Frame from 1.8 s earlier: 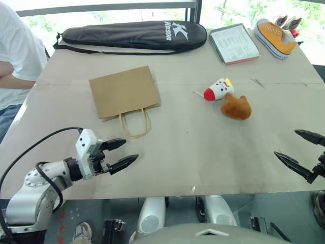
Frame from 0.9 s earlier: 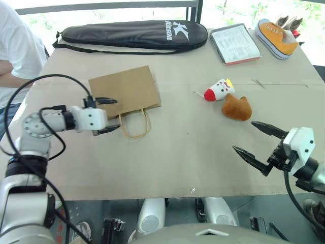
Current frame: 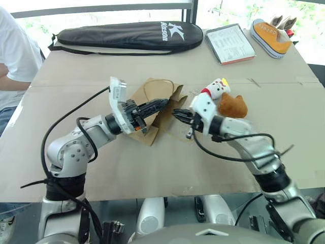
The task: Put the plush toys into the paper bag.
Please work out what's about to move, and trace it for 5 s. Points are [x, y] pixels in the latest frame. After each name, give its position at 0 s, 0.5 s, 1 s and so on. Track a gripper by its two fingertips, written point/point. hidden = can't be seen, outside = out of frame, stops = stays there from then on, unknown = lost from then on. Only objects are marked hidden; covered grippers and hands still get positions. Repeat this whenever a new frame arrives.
brown paper bag: [153, 111] [150, 109] [149, 107] [150, 106] [151, 106] [151, 106] [151, 107] [147, 108] [148, 110] [148, 114] [144, 111]
brown plush toy: [233, 107] [231, 107] [232, 107] [232, 107] [233, 105] [238, 97] [222, 87] [177, 102] [158, 116] [151, 119] [150, 116]
left gripper: [168, 100]/[169, 102] [143, 79]/[144, 82] [139, 73]/[140, 76] [155, 78]/[156, 81] [164, 82]/[165, 85] [165, 87]/[166, 89] [167, 90]/[168, 92] [167, 82]/[168, 85] [169, 86]/[170, 88] [166, 94]/[167, 96] [161, 90]/[162, 92]
right gripper: [173, 110]/[172, 113] [159, 123]/[158, 126] [170, 123]/[169, 126] [209, 111]/[207, 114] [235, 101]/[232, 105] [240, 91]/[237, 96] [226, 81]/[223, 87] [179, 96]/[176, 103] [157, 110]/[155, 117] [169, 96]/[164, 115] [191, 73]/[180, 95]

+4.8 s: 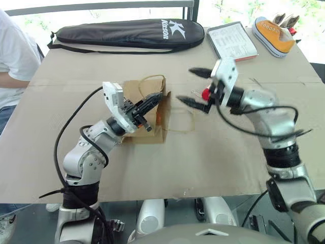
brown paper bag: [144, 111] [144, 110] [144, 109] [148, 115] [148, 123] [147, 126] [144, 127] [162, 119] [180, 111] [181, 107] [182, 103]
brown plush toy: [150, 117] [150, 114] [151, 111] [156, 117] [157, 127] [156, 131] [152, 133] [171, 126] [188, 120] [187, 116] [186, 112]
white and red plush toy: [217, 90] [208, 89] [200, 87] [179, 100] [165, 115] [157, 122] [155, 124] [170, 116] [185, 110] [185, 106] [186, 101]
left gripper: [162, 93]/[163, 95] [159, 86]/[160, 88] [156, 79]/[157, 81] [161, 82]/[162, 84] [164, 90]/[165, 92] [161, 97]/[162, 99] [155, 101]/[155, 103] [167, 91]/[167, 94] [177, 86]/[178, 89] [169, 96]/[174, 106] [161, 107]/[169, 122]
right gripper: [188, 70]/[176, 97] [194, 77]/[187, 93] [200, 84]/[198, 89] [186, 94]/[185, 106] [181, 106]/[181, 125] [189, 110]/[186, 127] [187, 124]/[186, 126] [197, 103]/[191, 110] [203, 95]/[195, 107] [196, 108]/[191, 116] [189, 121]/[186, 126]

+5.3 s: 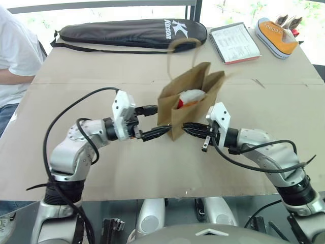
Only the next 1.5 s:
brown paper bag: [189, 99] [196, 92] [201, 92] [198, 98]
brown plush toy: [190, 107] [197, 101] [200, 102] [196, 108]
white and red plush toy: [190, 98] [197, 92] [200, 93] [197, 99]
left gripper: [162, 108]/[172, 127] [170, 99]/[182, 113] [173, 99]/[180, 106] [166, 101]/[168, 103]
right gripper: [183, 124]/[181, 128] [180, 123]/[179, 127] [205, 127]/[202, 133] [240, 128]/[231, 142]

